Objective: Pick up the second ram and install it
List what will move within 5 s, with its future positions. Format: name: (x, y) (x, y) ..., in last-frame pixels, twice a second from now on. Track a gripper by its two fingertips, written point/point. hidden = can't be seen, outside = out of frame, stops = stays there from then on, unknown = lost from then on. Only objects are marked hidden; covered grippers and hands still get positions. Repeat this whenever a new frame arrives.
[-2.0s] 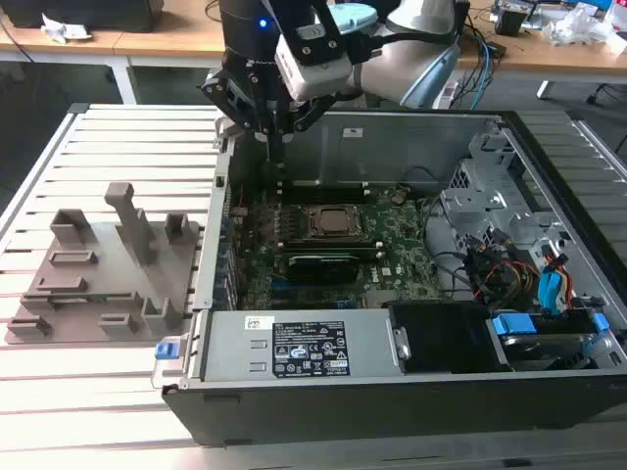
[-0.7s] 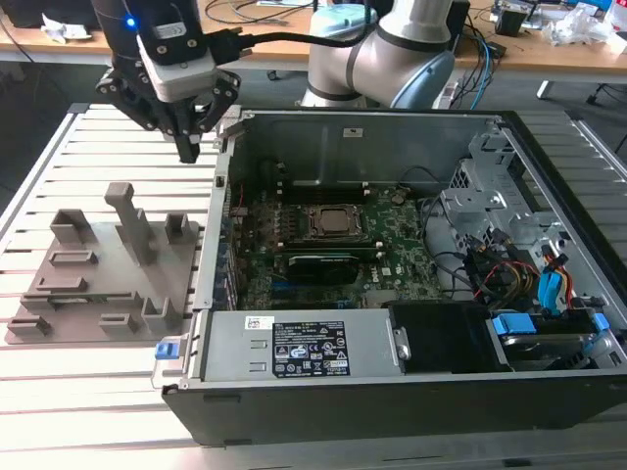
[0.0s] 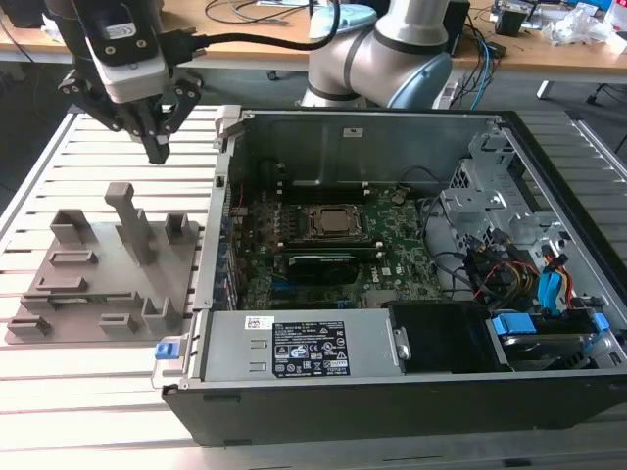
gripper: (163, 175)/(162, 175) (144, 176)/(143, 176) (128, 176)/(127, 176) (111, 176)/(111, 176) (86, 177)/(85, 177) (81, 177)/(80, 177) (78, 178)/(78, 178) (75, 178)/(75, 178) stops

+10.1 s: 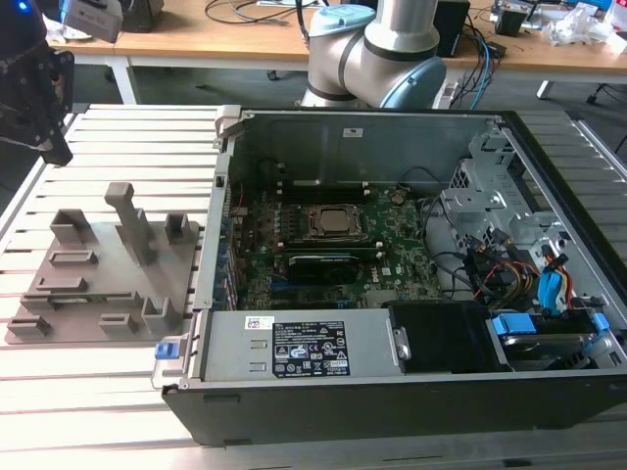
gripper: (62, 179)/(62, 179) (61, 179)/(61, 179) (61, 180)/(60, 180) (60, 180)/(60, 181) (64, 172)/(57, 189) (64, 174)/(57, 191) (66, 178)/(59, 195) (66, 181)/(59, 198) (65, 183)/(58, 201) stops

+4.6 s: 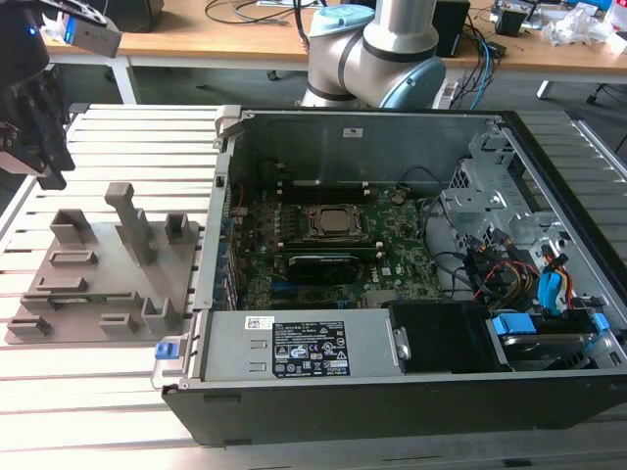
gripper: (65, 186)/(58, 204) (66, 188)/(59, 206) (66, 190)/(60, 207) (67, 191)/(61, 209) (68, 193)/(62, 211) (69, 196)/(63, 213) (71, 198)/(64, 215) (72, 200)/(66, 218) (73, 203)/(67, 220) (74, 205)/(68, 223) (76, 208)/(70, 225)

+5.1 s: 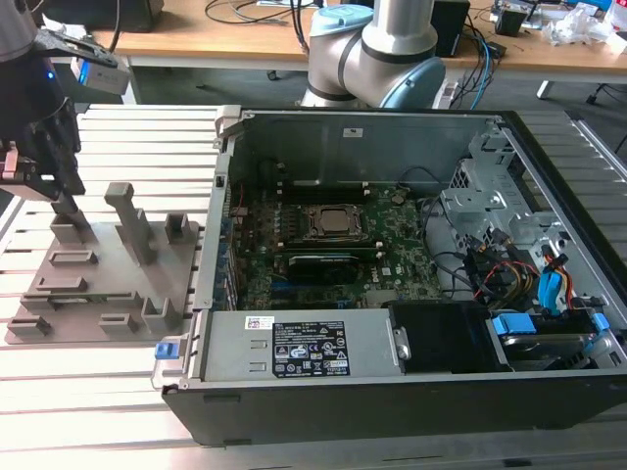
gripper: (76, 209)/(70, 226) (77, 212)/(71, 229) (78, 215)/(73, 232) (79, 217)/(74, 234) (81, 219)/(75, 236) (80, 222)/(74, 239) (74, 237)/(68, 255) (76, 245)/(71, 263) (78, 250)/(73, 268) (80, 254)/(75, 272) (82, 257)/(77, 275)

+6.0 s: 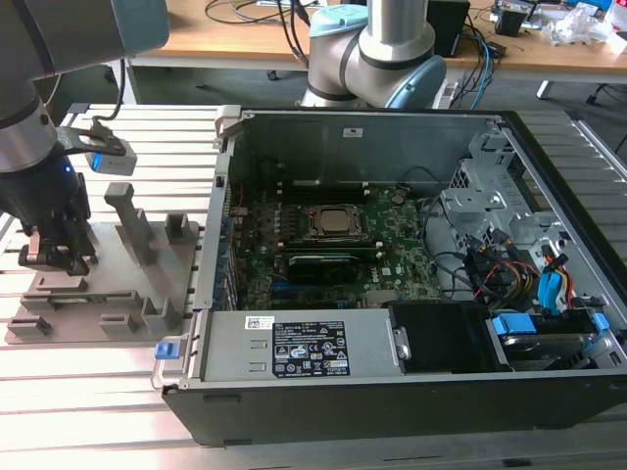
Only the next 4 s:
gripper: (87, 267)/(82, 285) (88, 270)/(84, 287) (90, 274)/(86, 292) (90, 280)/(86, 298) (84, 293)/(80, 311) (85, 299)/(80, 316) (88, 301)/(82, 318) (88, 302)/(82, 320) (93, 302)/(87, 320)

